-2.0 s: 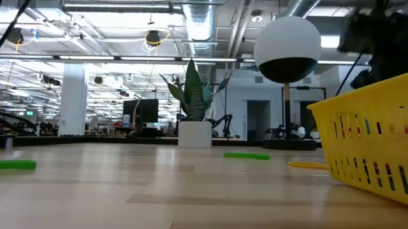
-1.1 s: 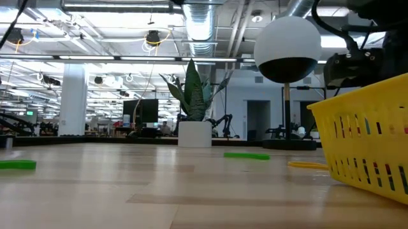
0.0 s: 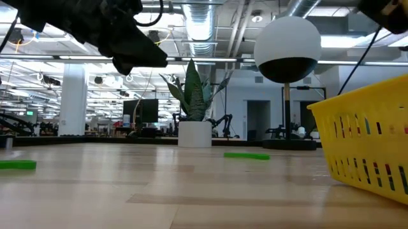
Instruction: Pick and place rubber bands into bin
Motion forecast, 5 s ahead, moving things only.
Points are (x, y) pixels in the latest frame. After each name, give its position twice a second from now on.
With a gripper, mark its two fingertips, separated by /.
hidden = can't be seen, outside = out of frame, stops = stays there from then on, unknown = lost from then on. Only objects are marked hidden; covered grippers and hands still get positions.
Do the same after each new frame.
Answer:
green rubber band: (247, 156) (247, 156) (247, 156) (247, 156) (246, 155) (246, 155) (313, 121) (379, 87) (393, 119) (391, 125) (391, 125)
robot's left gripper: (168, 61)/(167, 56) (165, 69)/(165, 64) (163, 73)/(163, 67) (162, 76)/(162, 71) (162, 77)/(163, 72) (162, 77)/(163, 72) (162, 77)/(163, 72) (158, 84)/(159, 79) (155, 89)/(156, 84) (134, 94)/(134, 87) (60, 86)/(44, 77)
robot's right gripper: outside outside outside (276, 86)/(275, 88) (254, 141)/(255, 141) (253, 156)/(254, 156) (268, 126)/(268, 126) (397, 59)/(397, 59) outside (406, 79)/(391, 86) (385, 55)/(371, 64)

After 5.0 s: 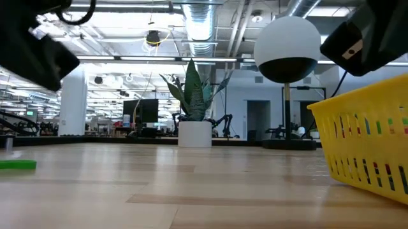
green rubber band: (15, 165) (17, 163) (22, 163) (56, 93) hidden hidden hidden hidden hidden hidden hidden
robot's left gripper: (60, 86)/(44, 77) (33, 166)/(10, 170) (41, 167)/(28, 169) (122, 18)/(122, 18) outside outside outside outside outside outside outside
robot's right gripper: (385, 55)/(371, 64) (378, 57)/(365, 65) (378, 57)/(365, 65) outside/(395, 49) (389, 17)/(379, 24) (388, 28)/(379, 34) (382, 28)/(374, 34) (351, 43)/(347, 47) (377, 13)/(370, 19) outside outside

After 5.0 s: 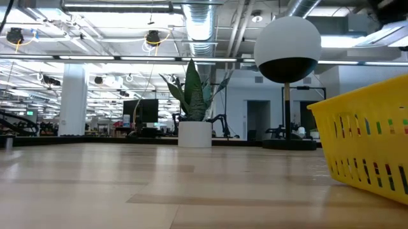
robot's left gripper: outside outside outside outside outside outside outside (101, 25)/(94, 15) (101, 59)/(94, 53) stops
robot's right gripper: outside outside outside outside outside (348, 13)/(342, 18) (345, 20)/(339, 25) (345, 36)/(339, 40) stops

